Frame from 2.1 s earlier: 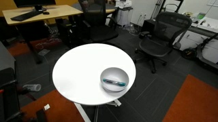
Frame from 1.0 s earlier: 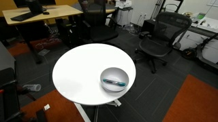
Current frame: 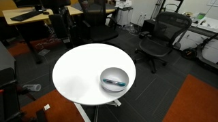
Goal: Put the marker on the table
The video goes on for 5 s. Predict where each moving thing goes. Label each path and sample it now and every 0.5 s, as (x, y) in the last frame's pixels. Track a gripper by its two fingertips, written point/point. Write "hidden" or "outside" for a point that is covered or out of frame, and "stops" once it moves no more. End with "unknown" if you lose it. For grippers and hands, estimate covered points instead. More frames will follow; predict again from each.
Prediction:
teal-capped marker: (114, 82) (114, 82) (114, 82) (114, 82) (114, 82) (114, 82) (114, 82) (114, 82) (114, 81) (115, 75) (113, 64)
gripper: (72, 47)/(73, 37) (90, 65)/(90, 52) (102, 74)/(101, 61) (109, 78)/(109, 65) (114, 82)/(114, 70) (116, 84)/(116, 72) (116, 86)/(116, 74) (115, 86)/(115, 78) (116, 83)/(115, 81) (118, 77)/(118, 75) (116, 66)/(115, 64)

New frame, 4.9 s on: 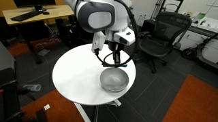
teal-capped marker: (115, 65) (102, 52) (93, 51) (84, 49) (75, 48) (71, 52) (67, 58) (66, 62) (67, 65) (69, 67) (69, 67)
gripper: (117, 67)/(117, 65) (104, 53)/(103, 52) (89, 46)/(87, 45) (78, 47)/(76, 47) (77, 48)/(75, 47) (73, 52)/(71, 51) (69, 57)/(67, 56) (68, 61)/(66, 61) (68, 63)/(66, 63) (72, 63)/(64, 61) (74, 63)/(63, 60)

